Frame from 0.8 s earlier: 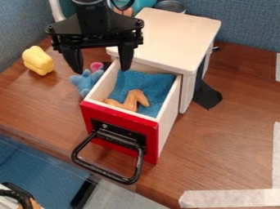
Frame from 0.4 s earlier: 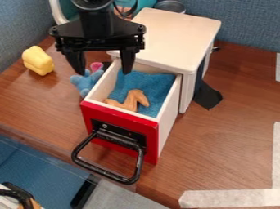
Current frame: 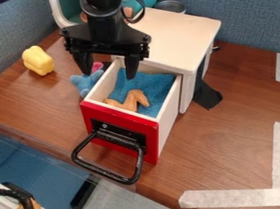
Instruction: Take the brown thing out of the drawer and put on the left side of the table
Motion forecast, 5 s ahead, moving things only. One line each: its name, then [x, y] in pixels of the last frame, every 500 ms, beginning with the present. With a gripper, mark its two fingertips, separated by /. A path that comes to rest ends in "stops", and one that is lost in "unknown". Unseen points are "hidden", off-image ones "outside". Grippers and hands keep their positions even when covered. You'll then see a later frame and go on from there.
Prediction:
brown toy chicken wing: [128, 101] [128, 101] [128, 101] [128, 101] [128, 101] [128, 101] [128, 101] [124, 100] [119, 97] [108, 82] [73, 69]
black robot gripper: [87, 75]/[130, 79] [100, 73]/[134, 84] [108, 71]/[138, 88] [113, 71]/[139, 92] [111, 77]/[133, 99] [110, 84]/[130, 106] [112, 90]/[130, 112] [116, 94]/[132, 113] [119, 93]/[131, 110] [110, 77]/[122, 95] [77, 62]/[91, 79]

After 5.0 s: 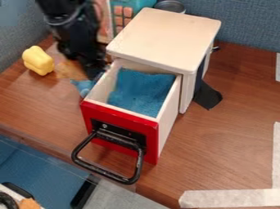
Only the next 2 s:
brown toy chicken wing: [73, 69] [40, 70] [32, 86] [34, 92] [36, 97]
black robot gripper: [77, 62]/[91, 79] [39, 63]/[58, 78] [27, 81]/[46, 92] [21, 87]/[46, 94] [15, 93]/[46, 96]

